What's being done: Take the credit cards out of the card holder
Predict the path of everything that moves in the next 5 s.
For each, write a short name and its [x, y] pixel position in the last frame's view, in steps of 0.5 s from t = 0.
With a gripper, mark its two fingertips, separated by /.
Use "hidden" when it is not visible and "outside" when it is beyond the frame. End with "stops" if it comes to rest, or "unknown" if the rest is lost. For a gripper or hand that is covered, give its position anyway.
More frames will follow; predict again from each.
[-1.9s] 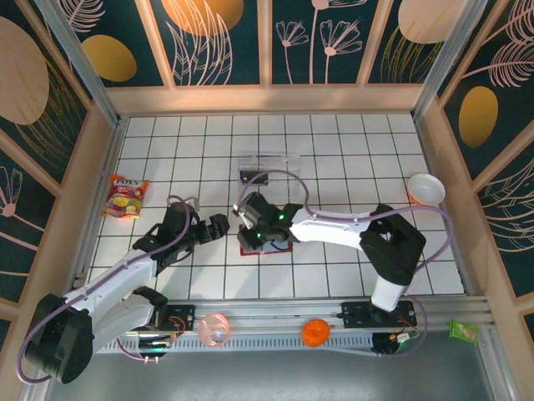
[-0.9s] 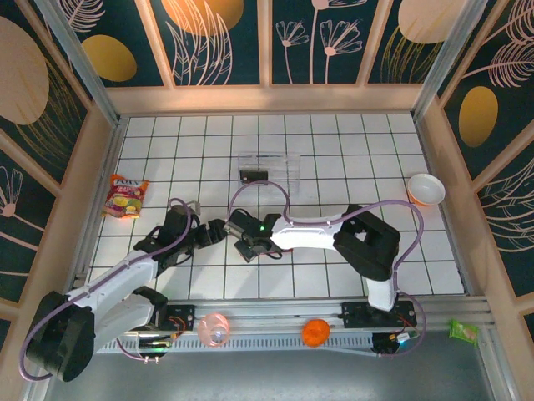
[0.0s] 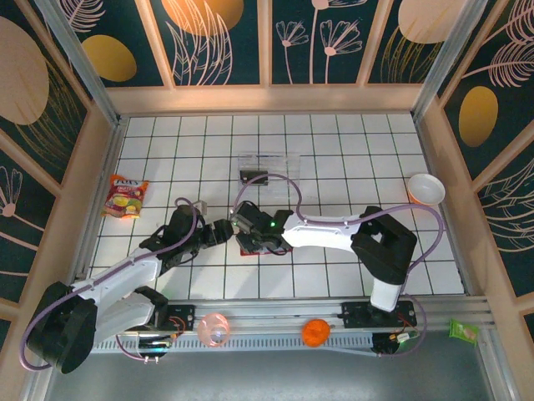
robot's left gripper: [211, 234]/[230, 228] [210, 234]/[229, 229] [228, 236]/[234, 234] [230, 235]/[236, 233] [227, 234]/[234, 232] [235, 239]/[237, 239] [242, 240]/[242, 240] [244, 240]/[244, 240] [244, 241]/[244, 241] [244, 238]/[244, 238] [258, 233]/[258, 233]
robot's right gripper: [244, 241]/[252, 235] [249, 247]/[255, 242] [253, 244]/[253, 243] [250, 243]/[259, 238] [246, 248]/[256, 241] [251, 244]/[253, 243] [251, 244]/[252, 244] [259, 241]/[269, 238] [288, 238]/[301, 236] [256, 228]/[261, 226] [276, 228]/[282, 227]

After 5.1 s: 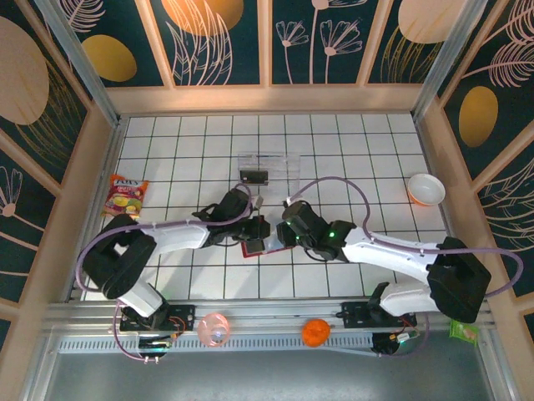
black credit card: [253, 239] [253, 239] [253, 239] [255, 240] [255, 239] [255, 239] [255, 239] [258, 239] [265, 239] [273, 239] [272, 240]
robot's left gripper: [270, 232]/[270, 232] [283, 238]/[283, 238] [257, 209]/[260, 208] [245, 237]/[247, 236] stops
robot's right gripper: [281, 229]/[286, 228] [289, 233]/[295, 232] [276, 236]/[281, 235] [276, 246]/[276, 246] [272, 244]/[277, 243] [261, 238]/[265, 238] [263, 239]/[267, 239] [264, 240]/[264, 240] [273, 240]/[273, 240] [281, 241]/[282, 241] [279, 240]/[280, 240]

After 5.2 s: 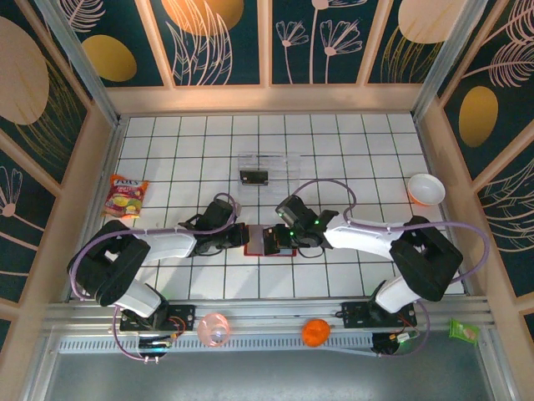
black credit card: [271, 241] [273, 240] [275, 235] [268, 203] [256, 172] [251, 168] [252, 173] stops
robot's left gripper: [248, 237]/[248, 237] [249, 237]/[249, 237] [249, 237]/[249, 237] [248, 232]/[256, 231] [229, 219]/[249, 214] [209, 223]/[232, 214] [207, 225]/[229, 215] [207, 227]/[229, 217] [209, 226]/[231, 215] stops
robot's right gripper: [279, 241]/[279, 241] [274, 239]/[280, 240] [276, 237]/[277, 237] [274, 207]/[275, 207] [264, 171]/[264, 170] [256, 164]/[256, 164] [259, 174]/[259, 174] [259, 171]/[259, 171] [256, 172]/[256, 172] [255, 177]/[255, 173] [246, 163]/[252, 150]

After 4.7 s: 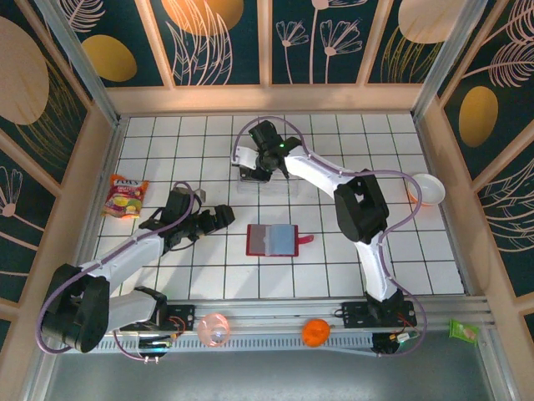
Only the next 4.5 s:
robot's left gripper: [210, 227]/[231, 216] [207, 209]/[229, 199] [183, 167]/[211, 158] [134, 188]/[163, 178] stops
robot's right gripper: [251, 174]/[253, 167] [248, 151]/[261, 137] [287, 163]/[316, 160] [322, 157]/[353, 161] [329, 162]/[362, 162] [365, 164]/[396, 171] [358, 182]/[387, 186] [363, 180]/[391, 185] stops

